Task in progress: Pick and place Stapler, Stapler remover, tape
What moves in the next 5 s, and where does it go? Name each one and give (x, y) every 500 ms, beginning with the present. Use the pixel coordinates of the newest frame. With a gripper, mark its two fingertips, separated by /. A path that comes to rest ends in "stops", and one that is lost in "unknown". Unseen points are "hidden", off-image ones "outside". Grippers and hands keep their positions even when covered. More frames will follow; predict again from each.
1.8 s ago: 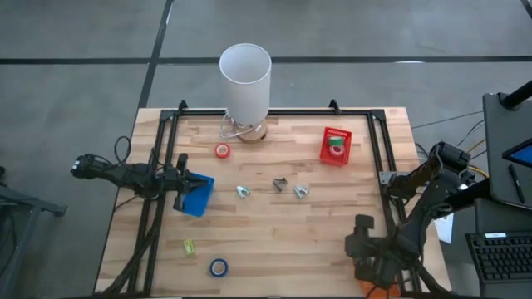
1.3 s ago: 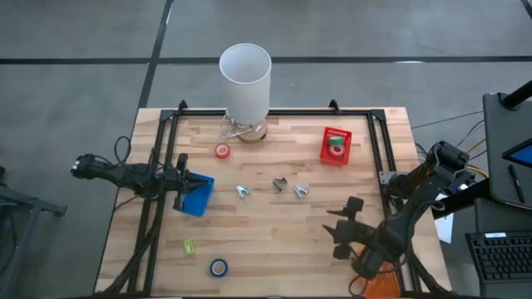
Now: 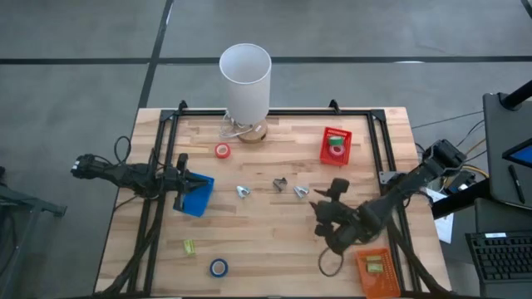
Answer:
robot's right gripper: (311, 200)/(315, 190) (309, 172)/(312, 162) (312, 171)/(315, 163) (305, 180)/(305, 180) (301, 181)/(301, 181) (326, 164)/(326, 164) (329, 170)/(329, 170) (329, 179)/(329, 178) (335, 183)/(335, 183) (341, 184)/(341, 184) (340, 186)/(340, 186)

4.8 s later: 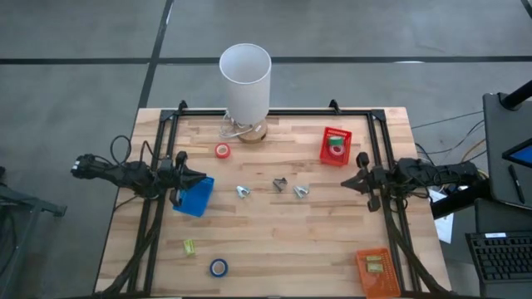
robot's left gripper: (207, 176)/(207, 177) (207, 176)/(207, 177) (207, 176)/(207, 177) (207, 176)/(207, 177) (207, 176)/(207, 177) (208, 173)/(208, 180) (208, 167)/(209, 175) (212, 164)/(216, 171) (213, 148)/(219, 154) (219, 147)/(225, 153) (223, 149)/(228, 155)

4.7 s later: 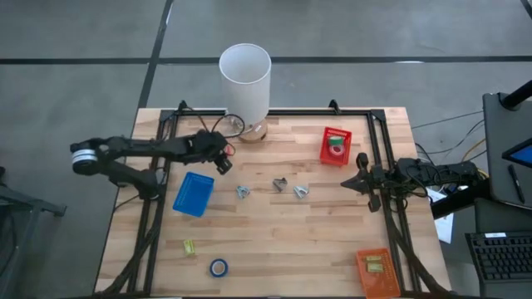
red tape roll: (222, 150) hidden (226, 152) (233, 159) (250, 177) (264, 186) (272, 186) (273, 181) stops
robot's left gripper: (222, 147)/(227, 153) (221, 147)/(226, 153) (225, 152)/(226, 153) (235, 160)/(236, 162) (254, 183)/(254, 186) (265, 193)/(264, 196) (273, 191)/(272, 194) (274, 185)/(273, 188) stops
robot's right gripper: (341, 185)/(341, 185) (341, 185)/(341, 185) (341, 185)/(341, 185) (341, 185)/(341, 185) (341, 185)/(341, 185) (351, 174)/(351, 174) (331, 168)/(331, 168) (299, 175)/(300, 172) (277, 181)/(279, 169) (272, 179)/(273, 168) (273, 175)/(273, 173)

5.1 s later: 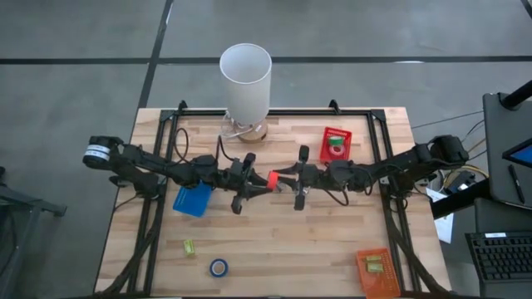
blue tape roll: (219, 267) (219, 267) (219, 267) (219, 267) (219, 267) (219, 267) (219, 267) (219, 267) (219, 267) (219, 267) (229, 253)
robot's left gripper: (273, 184)/(272, 188) (274, 178)/(273, 188) (274, 180)/(273, 190) (272, 189)/(271, 198) (267, 199)/(265, 208) (247, 209)/(246, 217) (227, 234)/(224, 243) (218, 249)/(216, 258) (219, 258)/(217, 268) (223, 258)/(222, 265) (233, 245)/(233, 249)
robot's right gripper: (273, 175)/(273, 173) (278, 172)/(278, 170) (303, 158)/(304, 156) (332, 144)/(334, 143) (338, 149)/(339, 148) (337, 152)/(343, 148) (336, 149)/(348, 141) (331, 150)/(343, 142) (329, 151)/(340, 143) (325, 152)/(335, 144) (311, 167)/(318, 156)

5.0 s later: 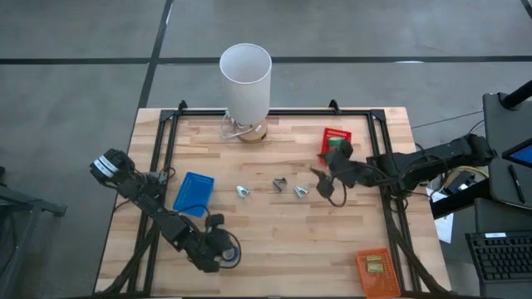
blue tape roll: (229, 253) (244, 232) (254, 221) (261, 215) (264, 213) (265, 213) (276, 193) (314, 165) hidden hidden hidden
robot's left gripper: (233, 245)/(233, 249) (247, 221)/(247, 224) (249, 208)/(251, 211) (257, 204)/(258, 208) (260, 201)/(262, 205) (261, 198)/(264, 206) (258, 195)/(262, 205) (258, 196)/(261, 205) (258, 196)/(261, 205) (256, 197)/(259, 206) (254, 200)/(257, 209)
robot's right gripper: (311, 167)/(318, 156) (291, 210)/(291, 194) (276, 228)/(272, 213) (271, 229)/(266, 214) (268, 228)/(264, 216) (266, 222)/(266, 220) (273, 199)/(274, 197) (311, 168)/(312, 166) (325, 156)/(327, 155) (326, 158)/(331, 156) (323, 162)/(332, 155)

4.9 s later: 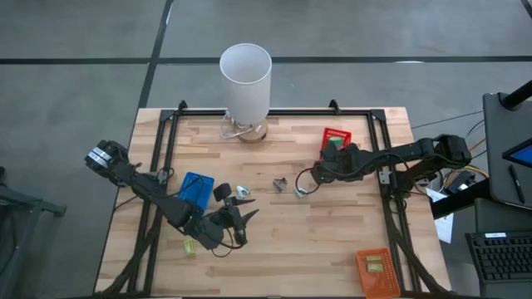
small yellow-green stapler: (189, 247) hidden hidden hidden hidden hidden hidden hidden hidden hidden (214, 238)
robot's left gripper: (254, 199)/(257, 208) (242, 215)/(244, 224) (205, 245)/(210, 250) (185, 248)/(192, 252) (188, 244)/(195, 247) (187, 243)/(196, 249) (181, 247)/(192, 252) (185, 250)/(195, 254) (192, 253)/(198, 256) (197, 248)/(199, 250) (216, 243)/(218, 245)
robot's right gripper: (323, 161)/(333, 155) (320, 170)/(328, 162) (311, 171)/(319, 160) (307, 169)/(314, 157) (307, 167)/(314, 156) (307, 168)/(314, 156) (307, 168)/(314, 157) (307, 168)/(314, 157) (304, 172)/(310, 161) (303, 173)/(309, 162) (287, 217)/(284, 203)

